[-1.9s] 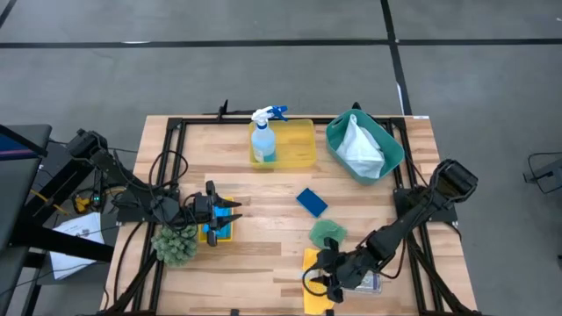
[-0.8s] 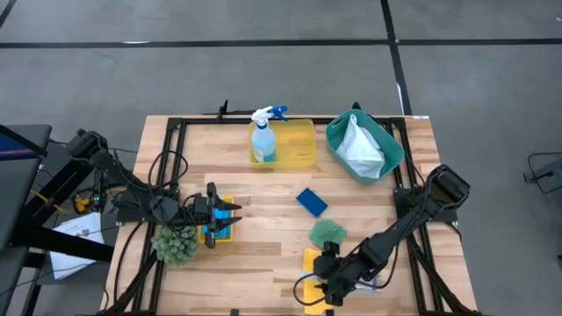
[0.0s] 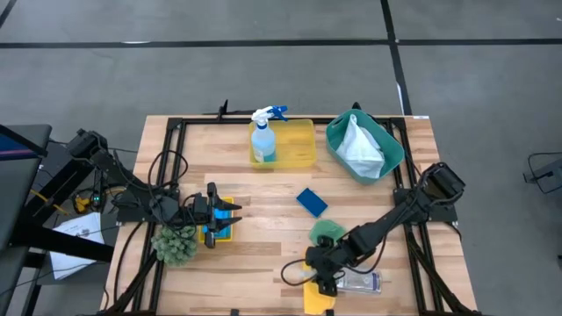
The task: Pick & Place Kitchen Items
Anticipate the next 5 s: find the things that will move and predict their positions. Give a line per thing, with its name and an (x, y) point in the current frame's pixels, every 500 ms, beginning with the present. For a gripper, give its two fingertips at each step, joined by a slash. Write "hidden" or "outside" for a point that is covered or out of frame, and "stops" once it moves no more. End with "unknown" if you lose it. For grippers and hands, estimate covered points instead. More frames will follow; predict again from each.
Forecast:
clear spray bottle: (344, 280) (346, 280) (349, 279) (350, 276) (347, 271) (345, 266) (339, 261) (326, 254) (313, 248) (304, 243) (296, 240)
robot's right gripper: (313, 282)/(313, 267) (312, 288)/(312, 273) (314, 286)/(314, 270) (316, 279)/(317, 264) (316, 273)/(316, 266) (310, 268)/(310, 260) (306, 257)/(306, 249) (304, 255)/(304, 246) (294, 250)/(293, 240) (286, 246)/(284, 236) (289, 229)/(287, 220)

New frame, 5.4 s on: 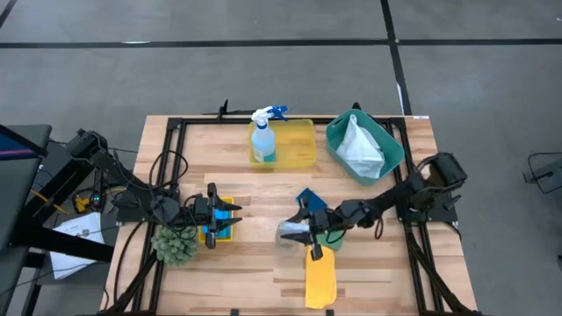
clear spray bottle: (290, 237) (291, 248) (292, 258) stops
robot's right gripper: (281, 236)/(279, 227) (280, 256)/(278, 247) (282, 263)/(279, 252) (283, 267)/(278, 248) (284, 270)/(278, 245) (286, 272)/(279, 243) (307, 267)/(301, 239) (324, 263)/(324, 238) (331, 266)/(331, 245) (332, 260)/(334, 239) (332, 257)/(334, 239)

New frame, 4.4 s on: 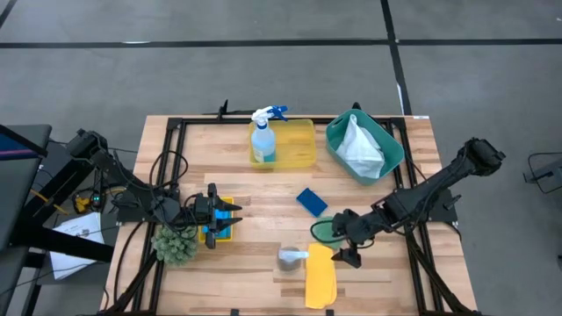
robot's right gripper: (332, 260)/(334, 238) (332, 257)/(334, 237) (330, 258)/(330, 247) (336, 240)/(337, 225) (323, 236)/(321, 215) (299, 258)/(296, 236) (292, 253)/(291, 231) (290, 260)/(288, 238) (288, 261)/(287, 240) (289, 264)/(288, 243) (290, 267)/(288, 247)

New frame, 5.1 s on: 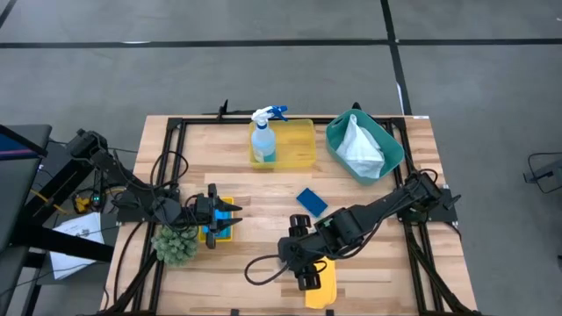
clear spray bottle: (292, 258) (292, 258) (292, 258) (292, 258) (292, 258) (292, 257) (296, 251) (303, 235) (308, 219) (309, 201) (311, 182)
robot's right gripper: (289, 268)/(287, 247) (288, 264)/(286, 245) (287, 260)/(286, 249) (288, 259)/(287, 250) (290, 258)/(289, 250) (290, 258)/(288, 250) (292, 253)/(291, 245) (296, 239)/(295, 230) (303, 221)/(302, 213) (312, 196)/(313, 188) (312, 176)/(313, 169)

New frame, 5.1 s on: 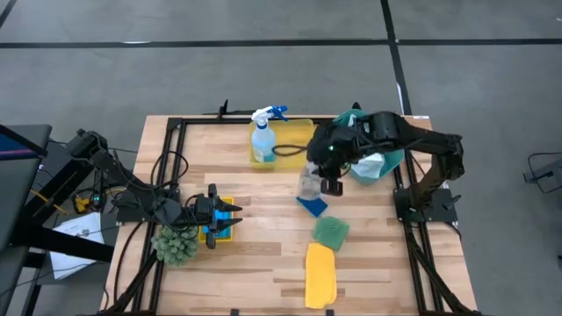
clear spray bottle: (311, 178) (313, 159) (310, 141) (310, 126) (304, 128) (297, 124) (304, 116) (310, 117) (311, 121) stops
robot's right gripper: (313, 172)/(313, 165) (315, 151)/(316, 144) (314, 130)/(315, 124) (314, 114)/(316, 108) (309, 110)/(310, 104) (300, 109)/(301, 104) (308, 101)/(309, 96) (315, 100)/(317, 95) (317, 111)/(318, 106) (315, 112)/(317, 108) (313, 104)/(314, 100)

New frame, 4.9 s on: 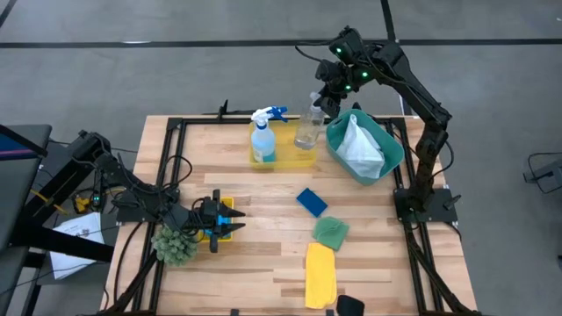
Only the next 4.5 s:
clear spray bottle: (309, 124) (305, 122) (302, 118) (301, 122) (299, 125) (294, 124) (291, 125) (287, 127) stops
robot's right gripper: (314, 104)/(316, 100) (310, 105)/(312, 100) (309, 99)/(311, 94) (301, 109)/(302, 104) (299, 107)/(300, 102) (295, 107)/(297, 103) (292, 106)/(293, 102) (287, 110)/(288, 106) (285, 114)/(285, 108) (277, 109)/(279, 99)

